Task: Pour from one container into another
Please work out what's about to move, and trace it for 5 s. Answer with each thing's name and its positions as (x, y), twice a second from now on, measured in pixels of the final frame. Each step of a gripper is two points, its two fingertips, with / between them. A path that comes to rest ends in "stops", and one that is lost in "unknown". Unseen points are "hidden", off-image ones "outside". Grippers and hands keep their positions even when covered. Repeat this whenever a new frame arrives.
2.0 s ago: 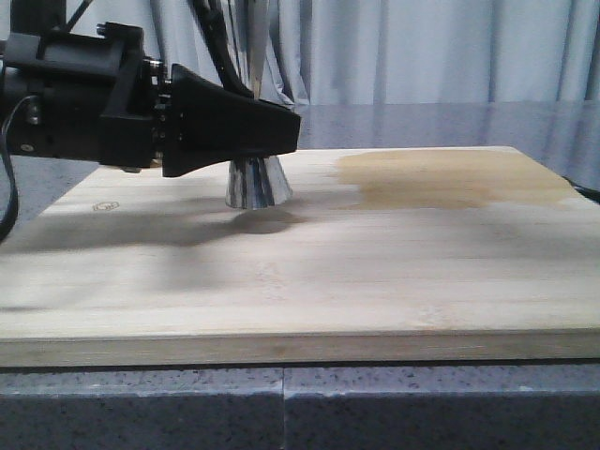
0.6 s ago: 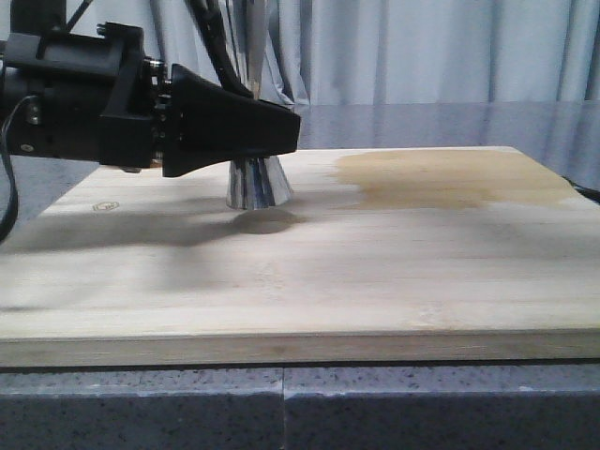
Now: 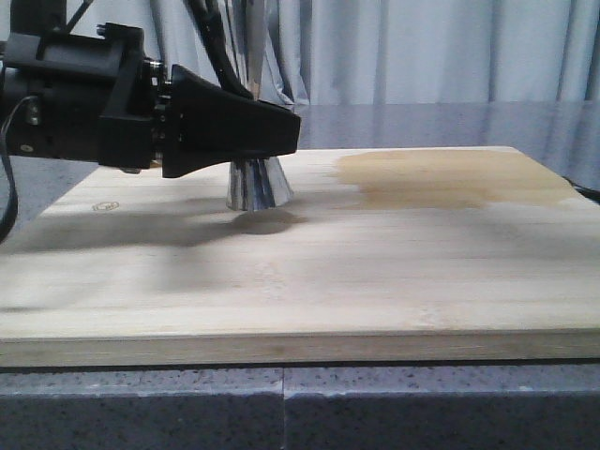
steel double-cone jigger: (244, 97) (244, 99) (244, 102) (243, 105) (243, 107) (243, 109) (242, 113) (242, 118) (245, 110) (247, 100) (247, 101)
robot's left gripper: (294, 126)/(298, 129) (294, 127)/(298, 130) (294, 130)/(298, 134) (294, 131)/(298, 135) (294, 134)/(298, 138) (294, 136)/(298, 140) (294, 139)/(298, 143) (294, 145)/(297, 148) (297, 146)/(299, 149) (302, 131)/(305, 134) (302, 132)/(304, 135)

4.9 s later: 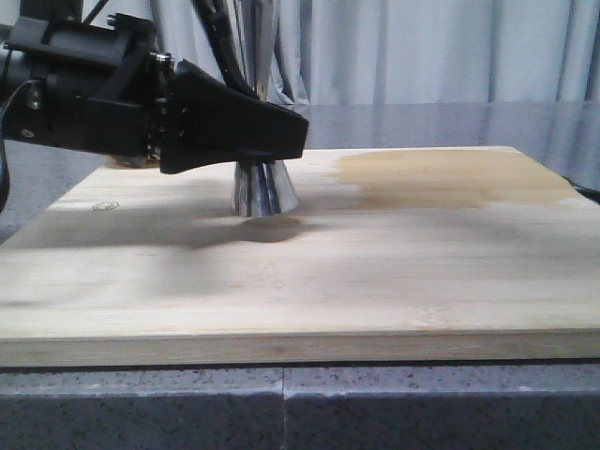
small clear glass beaker: hidden hidden hidden hidden hidden hidden hidden hidden (424, 2) (440, 34) (467, 86)
robot's right gripper: outside outside outside outside outside outside outside outside outside (405, 20)/(420, 20) (424, 80)/(446, 73)

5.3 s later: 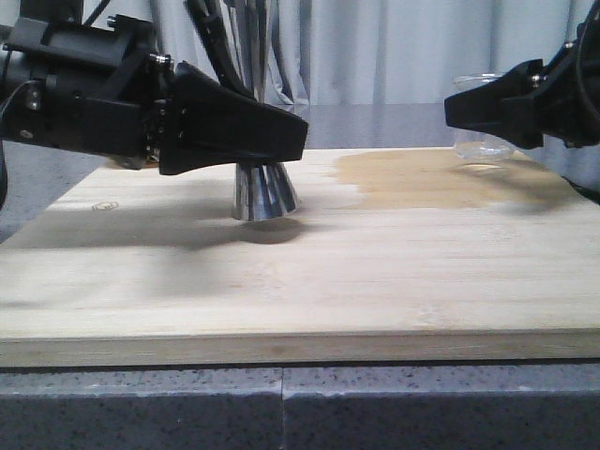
steel double-cone jigger: (246, 105) (246, 105) (245, 106) (245, 106) (245, 106) (245, 106) (245, 106) (237, 104) (228, 106) (223, 90) (223, 79)
small clear glass beaker: (484, 118) (491, 131) (485, 133) stops
robot's left gripper: (302, 134)/(304, 137) (302, 135)/(304, 137) (302, 135)/(304, 137) (302, 135)/(304, 137) (302, 135)/(304, 137) (302, 135)/(304, 137) (302, 135)/(304, 137) (302, 135)/(304, 137) (286, 131)/(288, 134) (269, 124)/(270, 126) (275, 101)/(274, 102)
robot's right gripper: (452, 108)/(479, 100) (459, 123)/(487, 113) (451, 130)/(479, 122) (450, 129)/(478, 122) (447, 148)/(486, 138) (446, 137)/(485, 127) (447, 109)/(492, 99) (463, 15)/(511, 7) outside outside outside

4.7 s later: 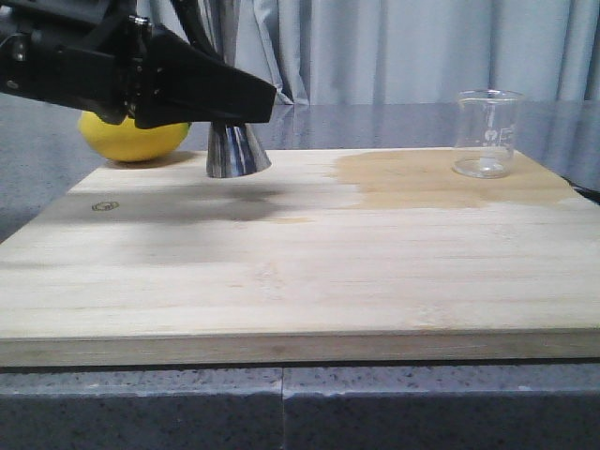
steel double-cone jigger: (223, 77) (222, 81) (219, 92) (215, 102) (214, 108) (215, 112) stops
robot's left gripper: (275, 99)/(275, 101) (274, 102)/(274, 104) (270, 115)/(270, 118) (263, 132)/(264, 136) (259, 136)/(261, 140) (259, 139)/(261, 143) (260, 143)/(262, 147) stops

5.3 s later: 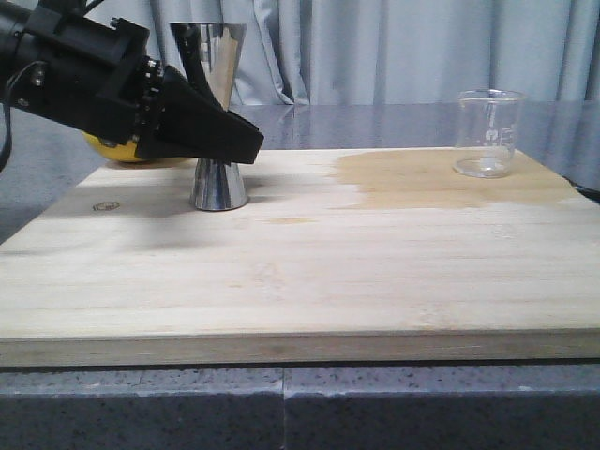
robot's left gripper: (263, 145)/(264, 149) (263, 146)/(264, 150) (267, 148)/(268, 151) (267, 148)/(269, 151) (267, 148)/(269, 151) (267, 148)/(269, 151) (268, 151)/(269, 155) (266, 156)/(268, 162) (265, 157)/(268, 166) (268, 153)/(270, 163) (267, 136)/(270, 145)

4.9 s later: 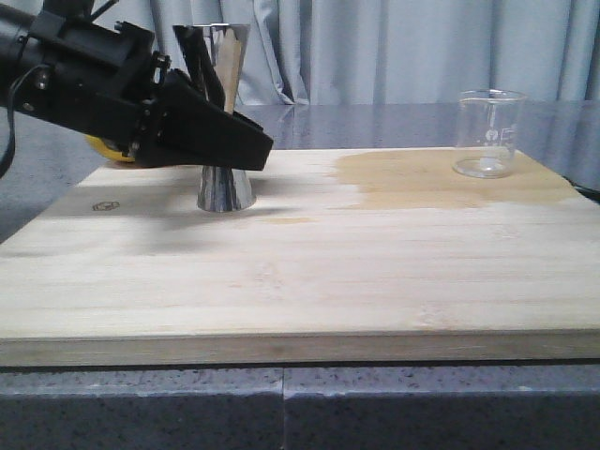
robot's left gripper: (267, 142)/(270, 152) (265, 130)/(269, 138) (243, 123)/(246, 127) (233, 115)/(232, 117) (227, 112)/(224, 114) (154, 66)/(147, 63) outside outside outside stops

